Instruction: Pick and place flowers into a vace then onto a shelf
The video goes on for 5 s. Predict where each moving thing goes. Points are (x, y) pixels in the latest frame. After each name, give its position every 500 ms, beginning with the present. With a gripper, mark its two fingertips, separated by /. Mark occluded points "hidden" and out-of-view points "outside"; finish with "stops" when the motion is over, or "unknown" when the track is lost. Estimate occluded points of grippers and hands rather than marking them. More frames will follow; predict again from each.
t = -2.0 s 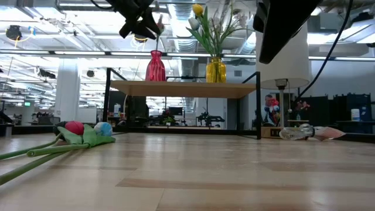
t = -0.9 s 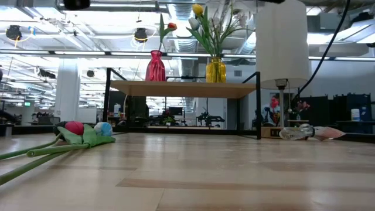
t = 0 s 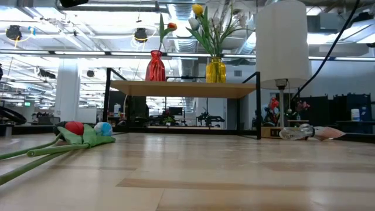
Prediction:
red tulip: hidden hidden hidden hidden hidden (293, 88) (230, 45) (194, 26) (185, 23) (184, 20) (182, 16)
robot's left gripper: (84, 1)/outside (95, 8)/outside (98, 12)/outside (97, 12)/outside (95, 10)/outside outside outside outside (138, 13)/outside (161, 26)/(160, 5) (160, 25)/(159, 4)
robot's right gripper: outside outside outside outside outside outside (245, 33)/(245, 33) (224, 30)/(224, 30) (216, 24)/(216, 24) (211, 19)/(211, 19) (209, 17)/(209, 17)

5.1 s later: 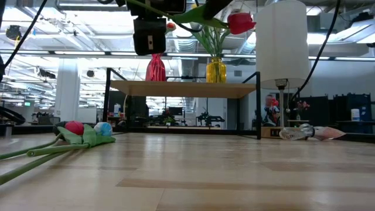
red tulip: (182, 16) (176, 14) (171, 13) (169, 12) (173, 16) (147, 8) hidden hidden hidden hidden (137, 2)
robot's left gripper: (161, 26)/(160, 5) (160, 25)/(160, 8) (162, 19)/(162, 19) (163, 19)/(163, 19) (173, 26)/(173, 26) outside outside outside outside outside outside
robot's right gripper: (209, 17)/(209, 17) (205, 14)/(205, 14) (205, 13)/(205, 13) (203, 2)/outside outside outside outside outside outside outside outside

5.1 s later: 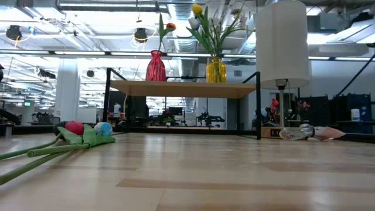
red tulip: (137, 2) (148, 6) (154, 7) (158, 6) (177, 5) (198, 4) (203, 4) (182, 8) (162, 12) (158, 16) (158, 21)
robot's left gripper: outside outside outside outside outside outside outside outside outside (160, 9)/(160, 9) (161, 16)/(161, 16)

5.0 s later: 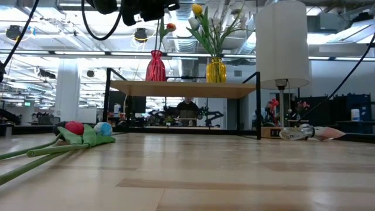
red tulip: (158, 21) (157, 22) (155, 28) (154, 28) (150, 31) (147, 32) stops
robot's left gripper: (161, 16)/(161, 16) (161, 20)/(161, 20) (157, 26)/(157, 26) (156, 26)/(159, 25) (147, 27)/(156, 27) (141, 21)/(151, 22) (136, 17)/(146, 19) (136, 2)/(146, 4) outside outside outside

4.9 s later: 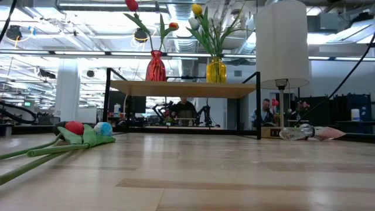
black tulip: (40, 144) (40, 144) (40, 144) (40, 144) (40, 144) (40, 144) (40, 144) (40, 144) (39, 143) (55, 112) (84, 62)
blue and white tulip: (68, 149) (68, 149) (68, 149) (68, 149) (68, 149) (68, 149) (68, 149) (68, 149) (68, 149) (74, 150) (85, 151)
robot's left gripper: outside outside (63, 48)/(63, 48) (43, 92)/(43, 92) (55, 115)/(56, 115) (41, 126)/(60, 122) (45, 126)/(66, 122) (34, 146)/(58, 143) (29, 151)/(47, 149) (41, 150)/(41, 150) (54, 115)/(54, 115)

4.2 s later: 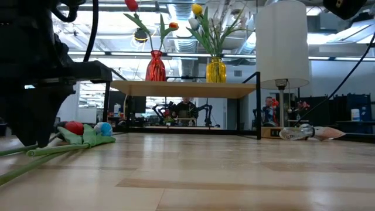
black tulip: (39, 142) (67, 92) (95, 42) (122, 3) (148, 5) (173, 7) (193, 8) hidden hidden hidden (286, 26)
blue and white tulip: (68, 149) (78, 150) (89, 151) (97, 152) stops
robot's left gripper: (35, 150)/(43, 150) (46, 144)/(46, 144) (68, 78)/(68, 78) outside outside outside outside outside outside outside outside

